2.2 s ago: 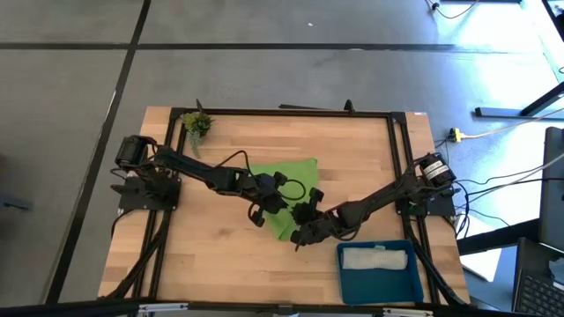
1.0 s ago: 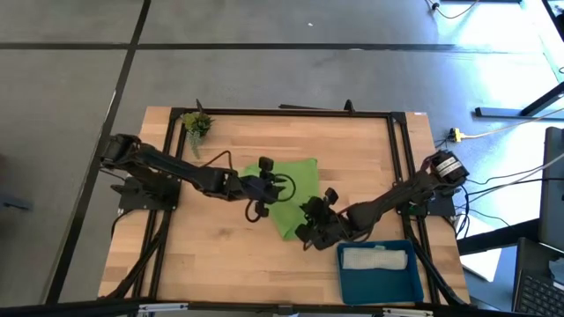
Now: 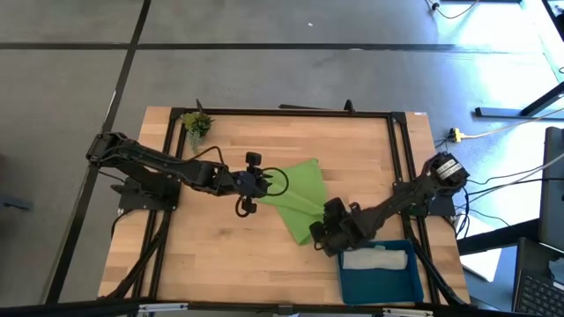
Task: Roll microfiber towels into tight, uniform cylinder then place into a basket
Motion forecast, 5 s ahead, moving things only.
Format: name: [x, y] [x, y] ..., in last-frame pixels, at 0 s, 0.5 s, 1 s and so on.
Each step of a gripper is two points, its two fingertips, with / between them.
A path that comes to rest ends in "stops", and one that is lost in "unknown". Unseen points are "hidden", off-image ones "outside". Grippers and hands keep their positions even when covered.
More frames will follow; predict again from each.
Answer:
green microfiber towel: [297, 199] [297, 199] [297, 199] [298, 199] [300, 200] [300, 198] [287, 187] [283, 186] stops
robot's left gripper: [272, 177]/[272, 183] [269, 178]/[268, 183] [264, 178]/[263, 183] [270, 180]/[269, 185] [270, 181]/[269, 186] [260, 194]/[259, 199] [257, 210]/[255, 215] [255, 207]/[254, 212] [254, 219]/[252, 224] [254, 214]/[252, 219] [255, 216]/[255, 216]
robot's right gripper: [325, 216]/[325, 216] [325, 218]/[328, 216] [324, 211]/[331, 208] [290, 223]/[296, 218] [297, 220]/[303, 216] [302, 209]/[308, 204] [296, 194]/[300, 188] [284, 193]/[288, 186] [278, 198]/[281, 190] stops

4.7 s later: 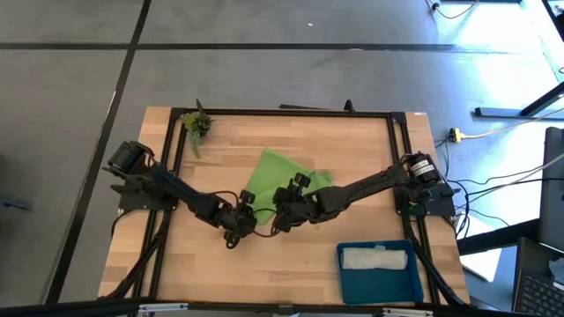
green microfiber towel: [280, 186] [282, 185] [289, 181] [294, 178] [294, 174] [293, 174] [293, 174] [284, 180] [271, 189] stops
robot's left gripper: [255, 214]/[253, 218] [256, 211]/[256, 211] [263, 180]/[263, 180] [271, 154]/[271, 154] [272, 150]/[272, 150] [273, 151]/[273, 151] [264, 162]/[264, 162] [245, 192]/[245, 192] [236, 225]/[236, 225] [236, 237]/[236, 237] [249, 201]/[249, 201]
robot's right gripper: [276, 200]/[280, 192] [277, 200]/[281, 192] [279, 202]/[283, 193] [282, 202]/[287, 194] [292, 200]/[297, 193] [295, 205]/[299, 198] [299, 214]/[302, 207] [301, 222]/[303, 215] [301, 215]/[303, 207] [295, 211]/[296, 203] [290, 215]/[291, 207]

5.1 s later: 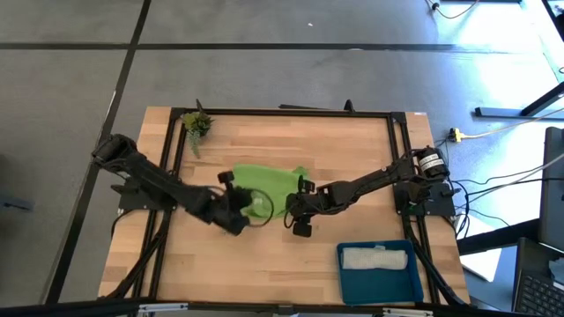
green microfiber towel: [267, 191] [271, 185] [275, 180] [275, 180] [275, 180] [275, 180] [275, 180] [275, 180] [274, 178] [278, 154] [267, 124]
robot's left gripper: [250, 192]/[250, 192] [245, 160]/[245, 160] [243, 152]/[243, 152] [243, 154]/[243, 154] [244, 155]/[244, 155] [243, 155]/[243, 155] [243, 155]/[243, 155] [243, 155]/[243, 155] [246, 154]/[246, 154] [235, 122]/[235, 122] [223, 93]/[223, 93]
robot's right gripper: [290, 215]/[292, 207] [291, 218]/[292, 210] [290, 208]/[291, 200] [284, 197]/[285, 190] [288, 175]/[291, 168] [286, 192]/[288, 184] [291, 187]/[293, 179] [295, 179]/[296, 173] [297, 170]/[297, 169] [308, 144]/[308, 144] [323, 108]/[323, 108]

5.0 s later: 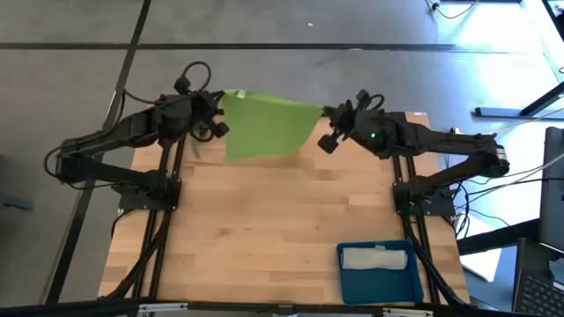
green microfiber towel: [267, 124] [283, 119] [282, 141] [277, 170] [273, 188] [273, 187] [273, 180] [272, 178] [272, 177] [269, 174] [269, 174]
robot's left gripper: [223, 93]/[223, 93] [238, 86]/[238, 86] [241, 123]/[241, 123] [241, 179]/[241, 179] [228, 211]/[228, 211] [232, 193]/[232, 193] [232, 168]/[232, 168] [240, 158]/[240, 158] [240, 152]/[240, 152] [238, 146]/[239, 147] [246, 166]/[247, 170]
robot's right gripper: [323, 108]/[323, 108] [328, 93]/[328, 93] [326, 130]/[326, 130] [318, 179]/[318, 179] [305, 219]/[305, 219] [304, 203]/[304, 203] [309, 172]/[309, 172] [311, 166]/[311, 166] [311, 165]/[312, 163] [306, 167]/[313, 161] [297, 174]/[304, 166]

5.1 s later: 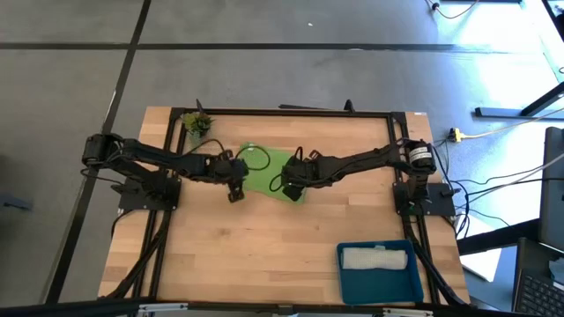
green microfiber towel: [269, 173] [269, 173] [269, 177] [267, 191] [265, 192] [263, 192] stops
robot's left gripper: [245, 174]/[246, 178] [235, 179]/[237, 183] [232, 165]/[234, 169] [242, 158]/[244, 162] [244, 186]/[245, 190] [236, 184]/[237, 188] [236, 172]/[237, 176] [243, 162]/[244, 167] [245, 180]/[246, 185] [243, 201]/[243, 206] [242, 206]/[241, 211]
robot's right gripper: [294, 176]/[301, 168] [293, 188]/[299, 180] [286, 205]/[292, 198] [277, 219]/[283, 211] [276, 207]/[281, 198] [287, 202]/[293, 194] [283, 215]/[289, 207] [276, 219]/[282, 210] [280, 226]/[280, 215] [285, 235]/[284, 224] [285, 228]/[285, 221]

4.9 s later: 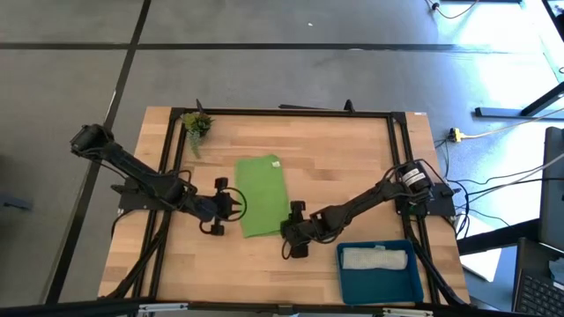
green microfiber towel: [262, 195] [260, 194] [258, 185] [255, 177] [253, 169] [253, 169] [252, 168] [251, 167] [250, 167] [251, 167] [251, 174]
robot's left gripper: [242, 206]/[242, 211] [241, 206]/[241, 211] [239, 212]/[239, 216] [239, 213]/[238, 218] [240, 208]/[240, 213] [245, 181]/[246, 185] [241, 175]/[242, 179] [239, 176]/[240, 180] [239, 173]/[240, 177] [246, 181]/[246, 185] [241, 193]/[241, 197]
robot's right gripper: [285, 230]/[285, 220] [281, 221]/[281, 221] [267, 207]/[267, 207] [266, 177]/[266, 176] [264, 167]/[264, 166] [264, 166]/[264, 166] [263, 167]/[264, 165] [262, 165]/[267, 158] [262, 165]/[266, 155] [267, 181]/[269, 172] [276, 187]/[279, 178]

